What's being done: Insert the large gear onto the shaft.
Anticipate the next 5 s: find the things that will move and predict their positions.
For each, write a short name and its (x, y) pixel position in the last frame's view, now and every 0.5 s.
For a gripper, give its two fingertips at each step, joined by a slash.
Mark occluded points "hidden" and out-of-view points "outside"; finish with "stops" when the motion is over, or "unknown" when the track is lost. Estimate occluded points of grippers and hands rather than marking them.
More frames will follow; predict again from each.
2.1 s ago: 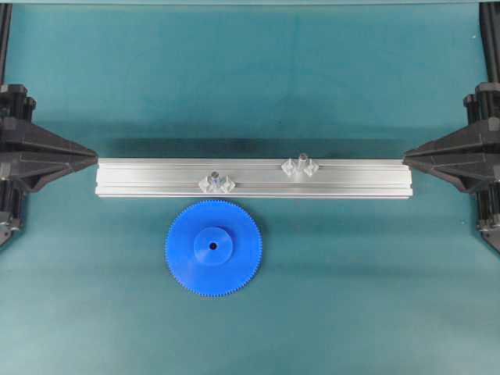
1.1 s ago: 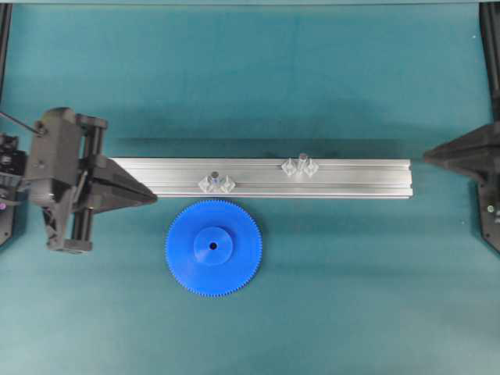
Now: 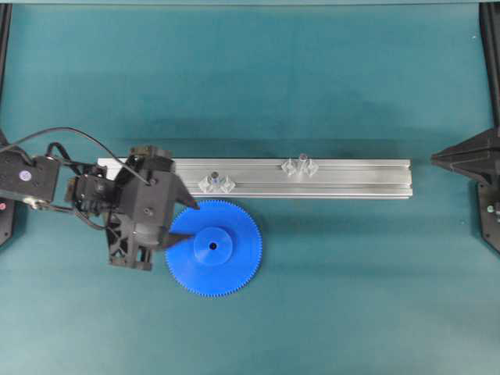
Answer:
large blue gear: (213, 248) (213, 248) (213, 248) (213, 248) (213, 248) (213, 248) (213, 248) (213, 248) (223, 246) (243, 243) (263, 217)
robot's left gripper: (200, 207)/(193, 240) (223, 214)/(212, 266) (223, 219)/(214, 271) (225, 220)/(216, 270) (225, 222)/(217, 272) (220, 222)/(213, 272) (220, 224)/(214, 271) (221, 227)/(215, 268) (229, 227)/(223, 269) (252, 224)/(241, 268) (282, 194)/(262, 238)

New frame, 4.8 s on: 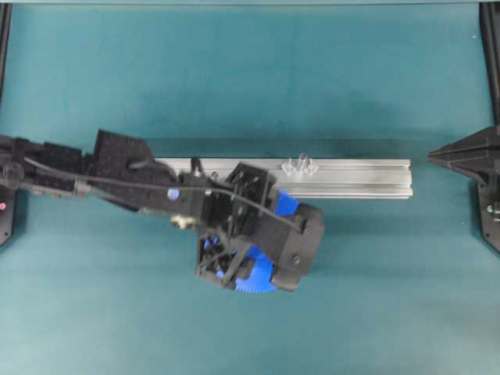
large blue gear: (254, 241) (276, 186) (294, 166) (303, 159) (303, 157) (303, 154) (302, 151) (301, 150) (301, 152) (300, 156) (301, 164)
robot's left gripper: (270, 217)/(252, 261) (296, 163)/(273, 206) (314, 145)/(288, 185) (326, 141)/(300, 179) (330, 134)/(304, 172) (327, 128)/(301, 165) (333, 120)/(308, 155) (327, 123)/(305, 154) (322, 136)/(309, 159) (317, 137)/(306, 162) (311, 124)/(297, 170)

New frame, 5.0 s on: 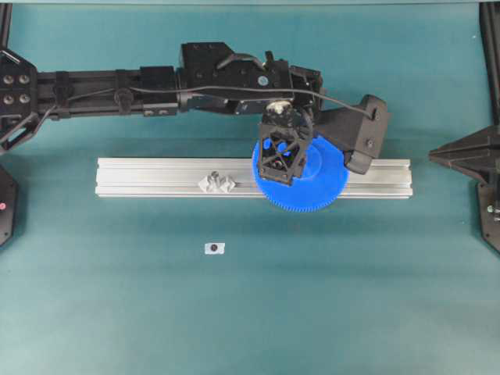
robot's left gripper: (311, 124)/(297, 170) (310, 114)/(296, 162) (278, 96)/(268, 146) (211, 76)/(208, 130) (163, 67)/(166, 125) (135, 90)/(134, 151) (114, 111)/(111, 170) (87, 129)/(83, 185) (75, 139)/(71, 193) (71, 148)/(67, 194) (71, 155)/(67, 199)
robot's right gripper: (435, 156)/(435, 150) (435, 156)/(435, 150) (435, 156)/(435, 150) (435, 156)/(436, 150) (435, 156)/(436, 150) (435, 156)/(436, 150) (435, 155)/(436, 150) (434, 155)/(435, 149) (433, 155)/(433, 150) (431, 158)/(431, 153) (429, 165)/(429, 160)

